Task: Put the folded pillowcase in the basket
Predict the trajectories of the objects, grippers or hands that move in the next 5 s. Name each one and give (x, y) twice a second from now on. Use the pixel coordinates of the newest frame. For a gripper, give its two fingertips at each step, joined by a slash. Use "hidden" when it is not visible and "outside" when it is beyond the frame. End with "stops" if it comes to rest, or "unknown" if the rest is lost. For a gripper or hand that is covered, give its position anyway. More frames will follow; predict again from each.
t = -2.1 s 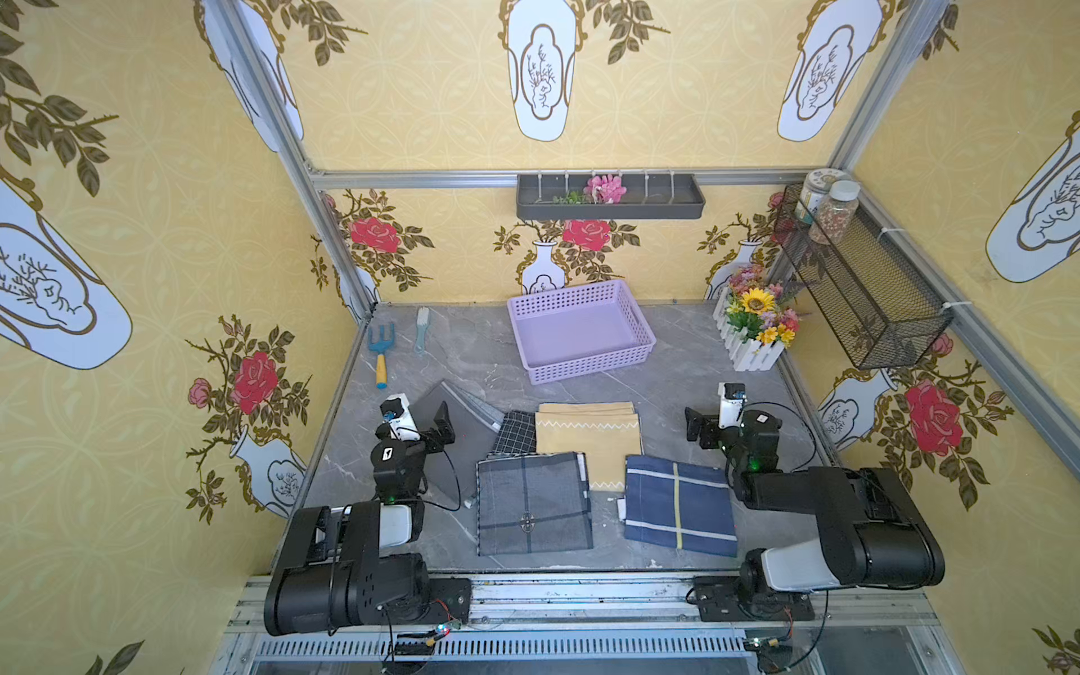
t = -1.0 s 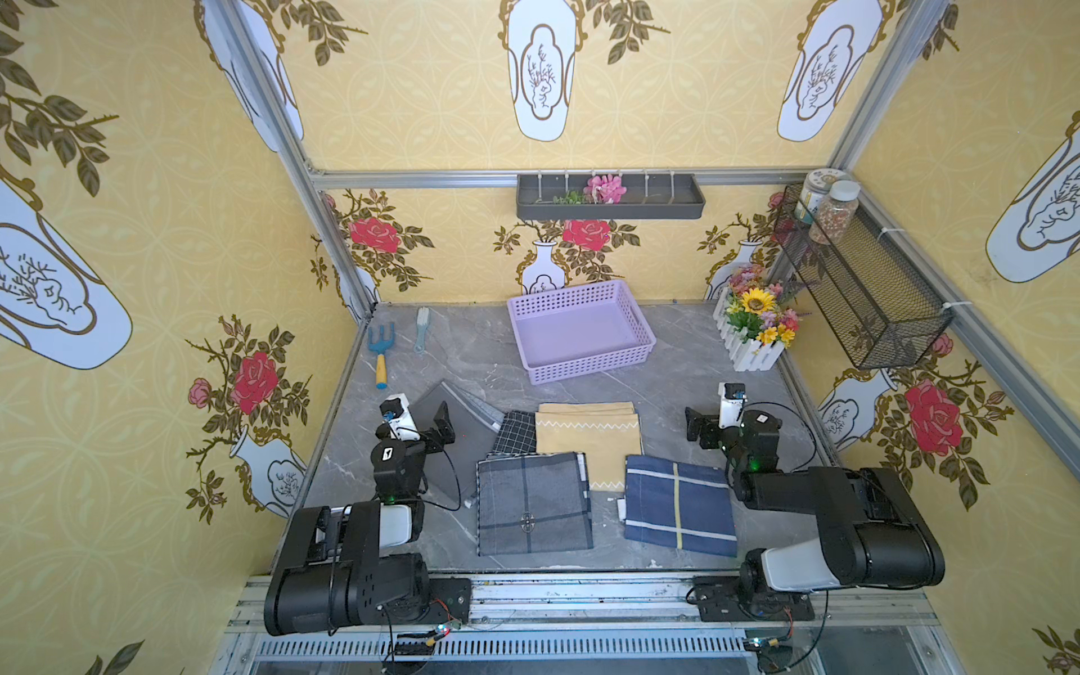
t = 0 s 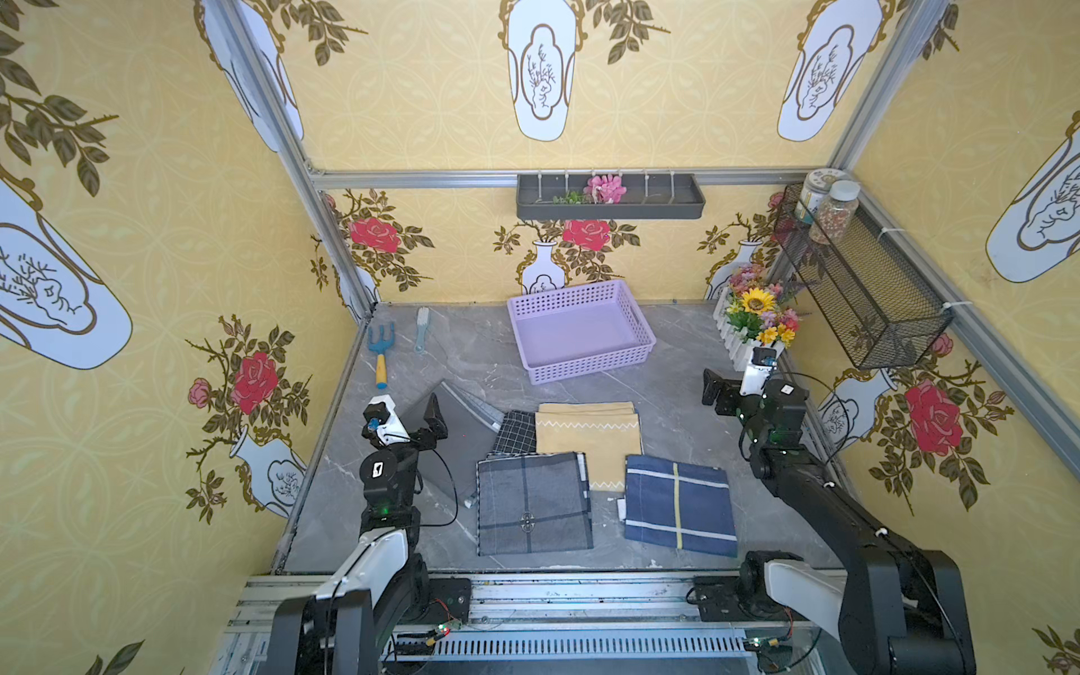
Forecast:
robot's left gripper: (390, 402)/(433, 395) (370, 403)/(404, 380) (417, 411)/(446, 392) (465, 432)/(493, 418) (481, 455)/(513, 441) (473, 465)/(505, 447) (472, 469)/(503, 451) (471, 472)/(502, 454) (470, 474)/(502, 455) (472, 476)/(504, 457) (485, 489)/(515, 474)
robot's right gripper: (705, 371)/(747, 375) (679, 367)/(712, 377) (593, 398)/(627, 394) (571, 454)/(608, 444) (572, 485)/(610, 476) (569, 495)/(596, 491) (571, 497)/(592, 494) (569, 496)/(582, 494) (573, 496)/(576, 496) (579, 489)/(581, 489) (592, 492)/(594, 492)

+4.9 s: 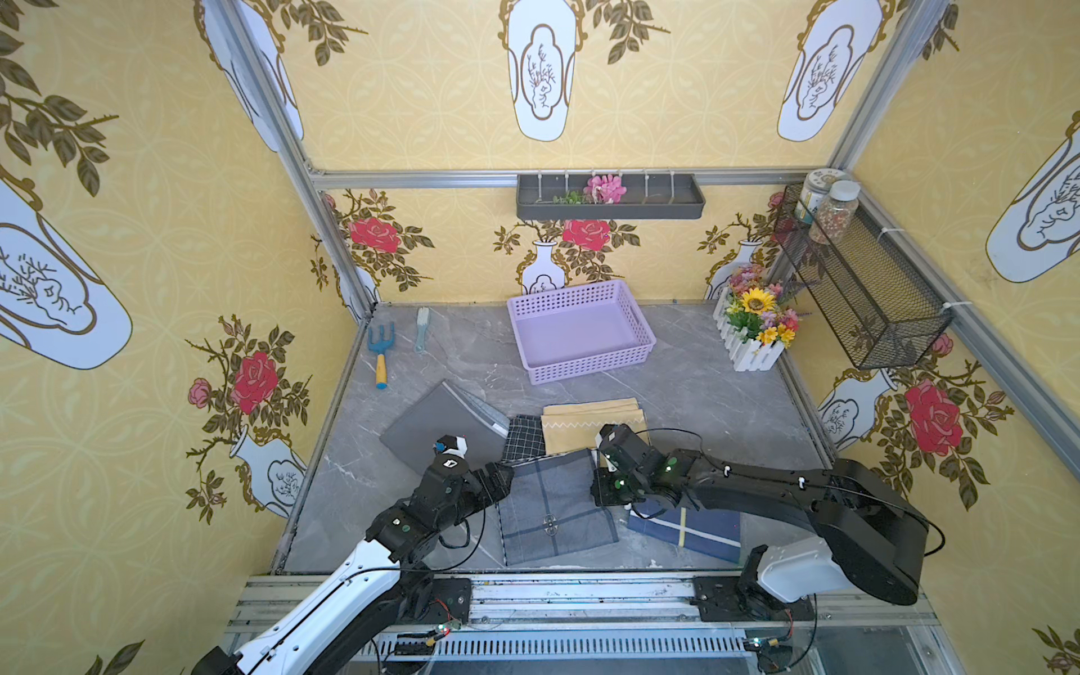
grey plaid pillowcase: (552, 506) (552, 506) (552, 506) (552, 505) (552, 505) (552, 483) (553, 462) (558, 425) (568, 370) (574, 332) (579, 318)
robot's left gripper: (482, 487)/(512, 471) (493, 501)/(520, 487) (500, 513)/(521, 501) (508, 519)/(522, 511) (513, 513)/(515, 512) (514, 493)/(515, 492) (509, 479)/(511, 478) (516, 428)/(518, 427) (528, 372)/(529, 372) (536, 327)/(537, 327) (545, 320)/(546, 319)
robot's right gripper: (592, 491)/(594, 491) (592, 494)/(594, 494) (592, 494)/(594, 494) (592, 495)/(594, 495) (592, 492)/(594, 492) (592, 487)/(594, 487) (592, 468)/(594, 468) (601, 416)/(602, 415) (614, 366)/(615, 366) (615, 320)/(617, 320) (617, 310)/(619, 310)

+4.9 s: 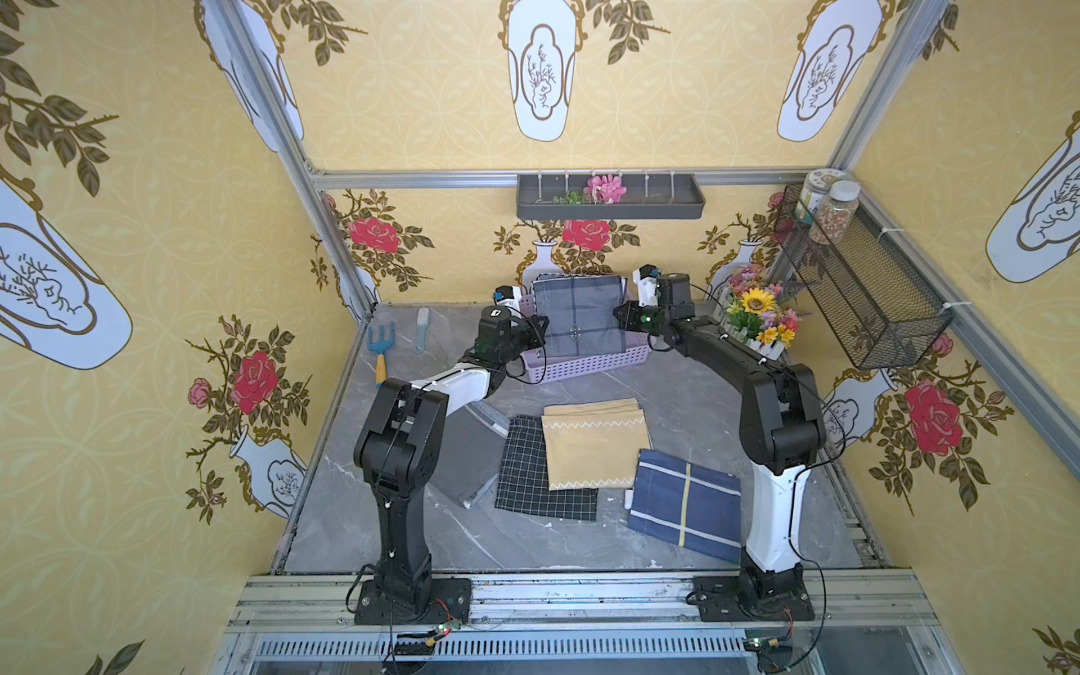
grey plaid pillowcase: (579, 317) (579, 319) (572, 332) (569, 341) (569, 341) (566, 341) (556, 341) stops
robot's left gripper: (544, 318)/(545, 318) (547, 320)/(549, 320) (535, 327)/(549, 321) (520, 321)/(548, 309) (499, 370)/(529, 357) (487, 394)/(518, 381) (491, 412)/(522, 400) (532, 447)/(560, 439) (543, 453)/(565, 445) (552, 451)/(567, 446) (559, 448)/(560, 448)
robot's right gripper: (617, 310)/(618, 311) (617, 308)/(618, 309) (620, 309)/(635, 313) (627, 300)/(650, 307) (633, 317)/(660, 325) (628, 325)/(649, 332) (616, 348)/(637, 354) (633, 386)/(658, 391) (644, 417)/(670, 420) (645, 425)/(671, 428) (645, 429)/(673, 433)

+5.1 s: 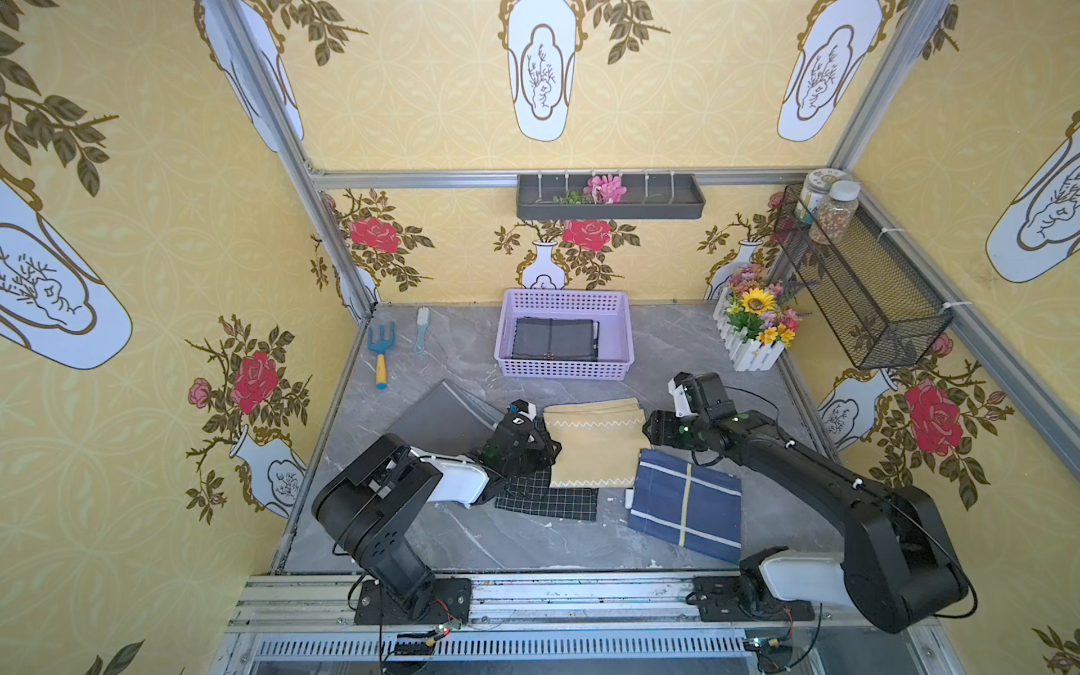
yellow zigzag pillowcase: (596, 444) (596, 444) (596, 444) (596, 444) (597, 436) (597, 408) (591, 388) (579, 363) (567, 329) (562, 315) (563, 317)
navy striped pillowcase: (685, 505) (685, 505) (685, 505) (685, 505) (685, 503) (674, 488) stops
robot's left gripper: (559, 447)/(561, 447) (559, 447)/(561, 447) (559, 448)/(560, 447) (558, 448)/(560, 447) (556, 439)/(558, 438) (552, 408)/(554, 407) (545, 392)/(547, 392) (527, 367)/(529, 367) (516, 330)/(518, 330) (515, 316)/(517, 316) (520, 319)/(522, 319)
robot's right gripper: (644, 429)/(671, 433) (641, 429)/(664, 434) (634, 421)/(648, 424) (638, 423)/(639, 424) (642, 415)/(644, 416) (650, 388)/(653, 388) (650, 373)/(652, 373) (635, 348)/(638, 349) (617, 310)/(620, 310) (609, 299)/(612, 299) (610, 301)/(612, 301)

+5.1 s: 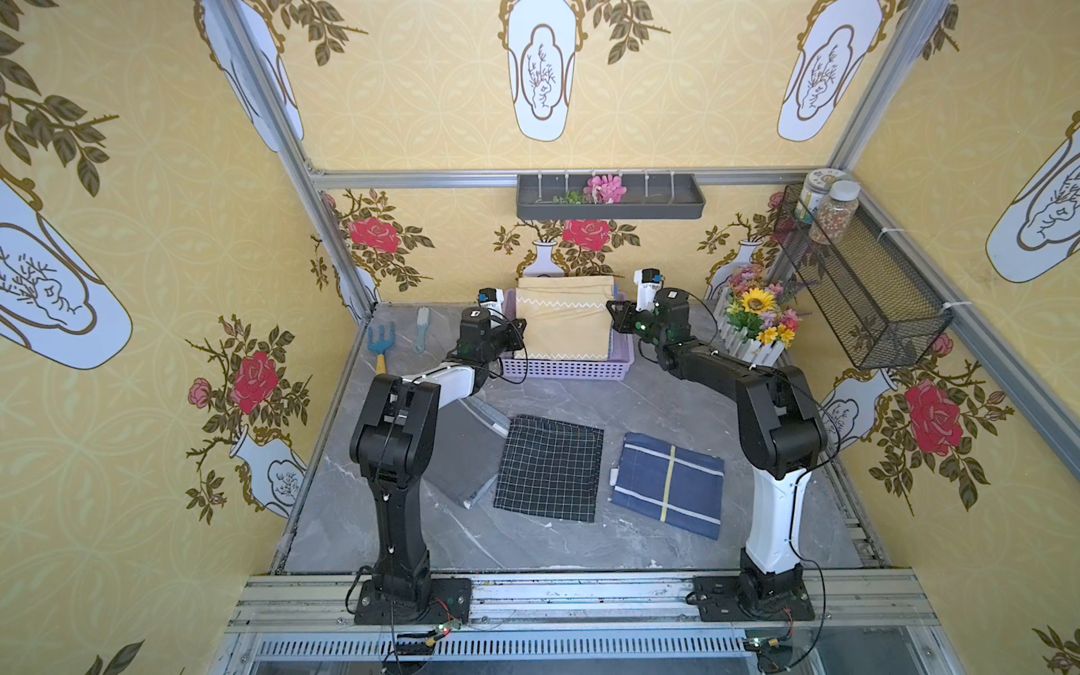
yellow zigzag pillowcase: (564, 317) (568, 323) (576, 335) (577, 337) (577, 337) (578, 339) (583, 350) stops
purple plastic basket: (564, 334) (564, 334) (564, 334) (564, 334) (564, 334) (566, 335) (569, 347) stops
robot's left gripper: (521, 321)/(522, 320) (509, 323)/(526, 319) (493, 316)/(523, 307) (480, 334)/(506, 320) (487, 340)/(508, 324) (502, 348)/(522, 332) (508, 362)/(529, 347) (496, 369)/(519, 352) (539, 399)/(569, 391) (594, 419)/(628, 418) (612, 441)/(641, 443)
robot's right gripper: (610, 302)/(613, 302) (613, 304)/(620, 305) (612, 297)/(637, 304) (613, 330)/(641, 337) (609, 341)/(635, 350) (605, 346)/(629, 356) (609, 359)/(635, 368) (624, 371)/(656, 380) (659, 397)/(698, 408) (682, 416)/(722, 430) (691, 421)/(733, 436)

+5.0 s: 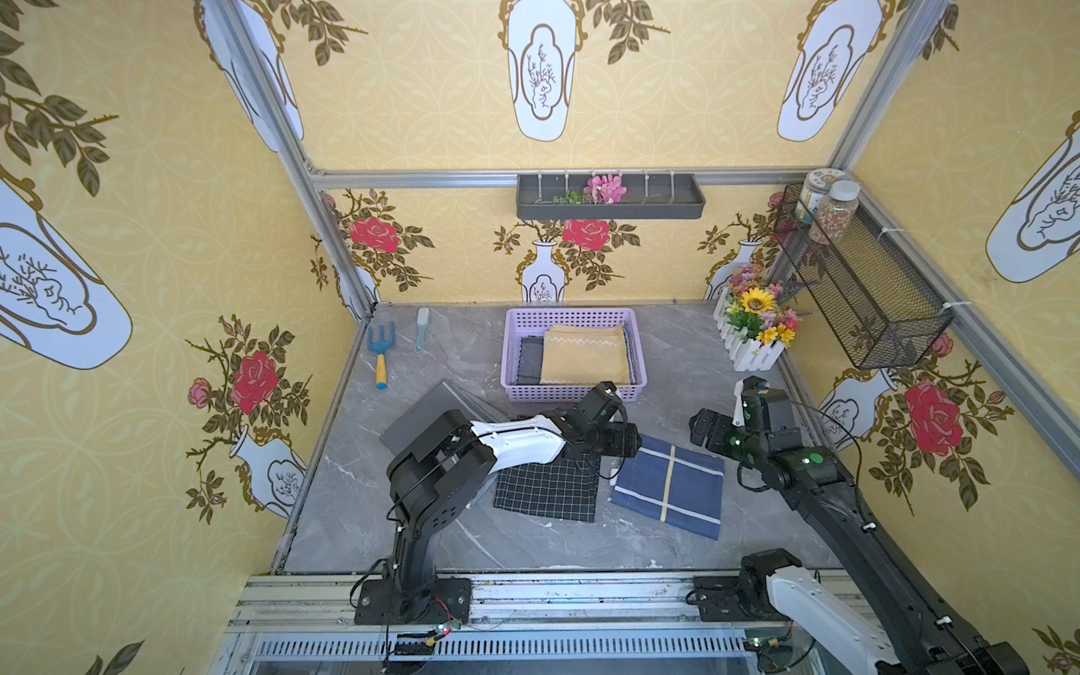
navy striped pillowcase: (668, 484) (669, 485) (671, 485) (663, 473) (627, 455) (612, 453) (605, 455) (601, 452) (599, 431) (591, 397) (580, 366)
robot's left gripper: (612, 441)/(641, 443) (618, 458)/(639, 460) (632, 465)/(635, 465) (632, 447)/(634, 447) (591, 438)/(593, 438) (564, 443)/(566, 443) (561, 444)/(562, 444) (560, 443)/(562, 443) (556, 423)/(558, 423) (548, 381)/(550, 381) (537, 357)/(538, 358)
robot's right gripper: (691, 421)/(733, 436) (693, 421)/(735, 436) (694, 422)/(736, 436) (688, 428)/(730, 442) (658, 445)/(696, 454) (635, 457)/(661, 461) (630, 450)/(644, 453) (636, 451)/(638, 451) (643, 426)/(645, 426) (637, 391)/(638, 391) (627, 359)/(628, 359)

